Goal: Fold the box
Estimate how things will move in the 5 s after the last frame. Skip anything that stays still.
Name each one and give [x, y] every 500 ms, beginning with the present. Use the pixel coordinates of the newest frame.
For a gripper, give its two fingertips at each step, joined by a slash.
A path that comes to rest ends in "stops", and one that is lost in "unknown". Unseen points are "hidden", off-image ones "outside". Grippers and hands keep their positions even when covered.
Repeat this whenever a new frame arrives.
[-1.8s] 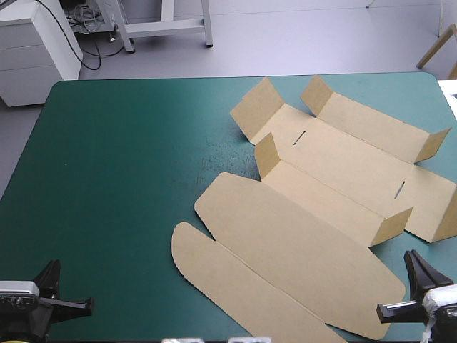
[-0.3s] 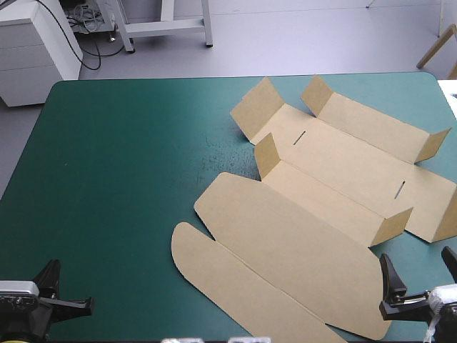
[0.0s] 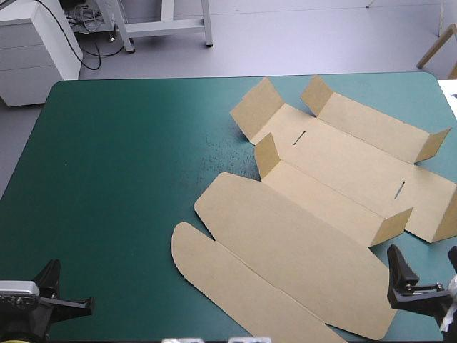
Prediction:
brown cardboard box: [314, 214] [314, 214] [314, 214] [314, 215] [315, 216] [293, 212] [254, 213] [233, 218] [223, 220] [216, 220] [216, 220]
right gripper: [392, 245]/[455, 247] [389, 217]/[430, 221] [376, 220]/[414, 232] [382, 223]/[406, 231] [388, 227]/[398, 230] [368, 213]/[372, 214] [310, 182]/[314, 181] [261, 165]/[263, 163] [229, 161]/[230, 158] [215, 160]/[216, 154] [206, 150]/[214, 132]

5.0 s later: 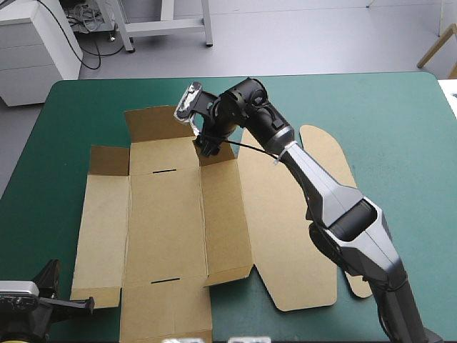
brown cardboard box: [216, 220] [216, 220] [216, 220] [216, 220] [216, 220] [216, 220] [218, 220] [223, 219] [228, 218] [230, 219] [232, 220]
left gripper: [52, 260]/[58, 260] [51, 246]/[56, 246] [51, 233]/[54, 233] [50, 202]/[52, 204] [62, 162]/[62, 174] [86, 189]/[80, 204] [93, 233]/[81, 239] [98, 236]/[89, 241] [103, 239]/[97, 243] [103, 223]/[98, 227] [102, 198]/[95, 203]
right gripper: [206, 150]/[214, 132] [240, 141]/[258, 124] [274, 131]/[303, 116] [318, 143]/[355, 131] [365, 186]/[404, 179] [378, 209]/[418, 202] [382, 219]/[423, 212] stops

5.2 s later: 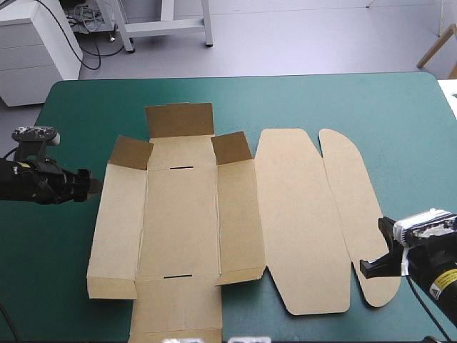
brown cardboard box: [233, 220] [233, 220] [233, 220] [233, 220] [233, 220] [235, 220] [237, 220] [244, 220] [227, 218] [208, 212] [223, 221]
left gripper: [101, 186]/[94, 191] [69, 182]/[70, 197] [73, 185]/[69, 198] [102, 219]/[80, 229] [123, 221]/[103, 232] [141, 226]/[119, 235] [141, 226]/[128, 231] [138, 228]/[132, 231] [123, 208]/[118, 210] [125, 158]/[122, 158] [179, 135]/[177, 134]

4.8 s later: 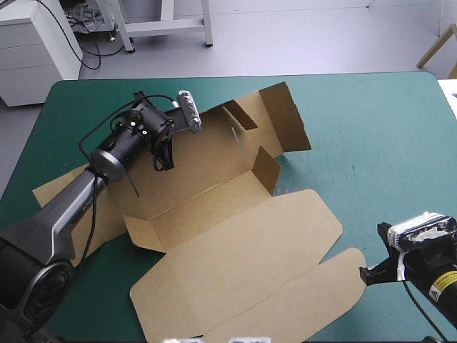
brown cardboard box: [218, 220] [236, 223] [249, 226] [253, 229] [252, 228] [252, 228] [252, 228] [252, 228] [251, 228] stops
left gripper: [169, 137]/[166, 134] [202, 131]/[201, 133] [226, 131]/[226, 135] [227, 138]/[227, 142] [223, 138]/[223, 142] stops
right gripper: [380, 224]/[421, 217] [380, 224]/[421, 217] [380, 224]/[421, 217] [379, 225]/[421, 217] [359, 228]/[412, 213] [344, 154]/[397, 145] [341, 136]/[381, 128] [339, 122]/[365, 115] [332, 137]/[349, 132] [324, 163]/[334, 160] [313, 179]/[323, 176]

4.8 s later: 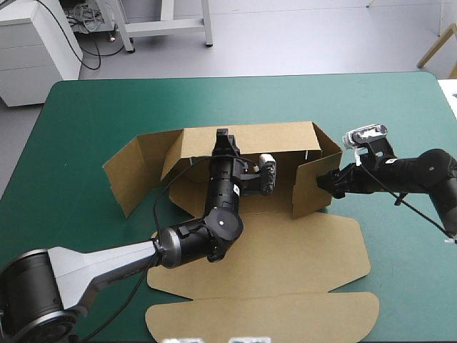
brown cardboard box: [248, 229] [248, 229] [248, 229] [246, 229] [246, 231] [248, 222] [247, 201] stops
left gripper: [223, 138]/[223, 142] [222, 138]/[222, 142] [222, 138]/[222, 142] [220, 137]/[220, 142] [225, 130]/[225, 150] [238, 132]/[236, 164] [243, 137]/[241, 170] [241, 135]/[239, 162] [205, 123]/[207, 144] [127, 111]/[124, 126] [76, 131]/[60, 151]
right gripper: [318, 180]/[323, 179] [304, 176]/[322, 171] [290, 171]/[322, 164] [299, 165]/[316, 161] [305, 163]/[311, 161] [303, 153]/[309, 150] [299, 135]/[304, 133] stops

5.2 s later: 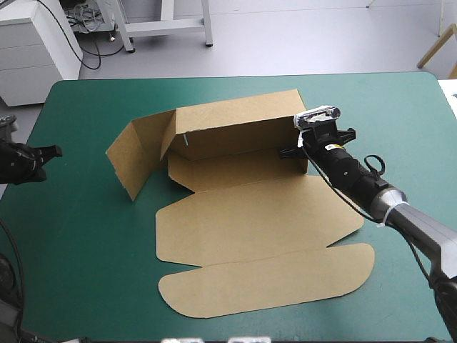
brown cardboard box: [243, 199] [224, 204] [231, 218] [257, 237] [256, 235] [256, 234] [256, 234] [256, 234] [256, 233] [257, 234] [263, 235]
left gripper: [61, 151]/[46, 177] [56, 154]/[44, 181] [56, 154]/[44, 181] [56, 155]/[44, 182] [56, 155]/[45, 183] [55, 154]/[44, 182] [55, 154]/[44, 182] [55, 155]/[43, 183] [54, 157]/[41, 185] [54, 158]/[41, 186] [53, 161]/[39, 189]
right gripper: [296, 134]/[302, 131] [281, 123]/[288, 121] [295, 130]/[300, 129] [307, 163]/[313, 163] [298, 154]/[310, 152] [287, 133]/[319, 129] [304, 122]/[333, 117] [298, 157]/[328, 151] [284, 174]/[318, 168] [290, 174]/[316, 168] [303, 167]/[310, 165]

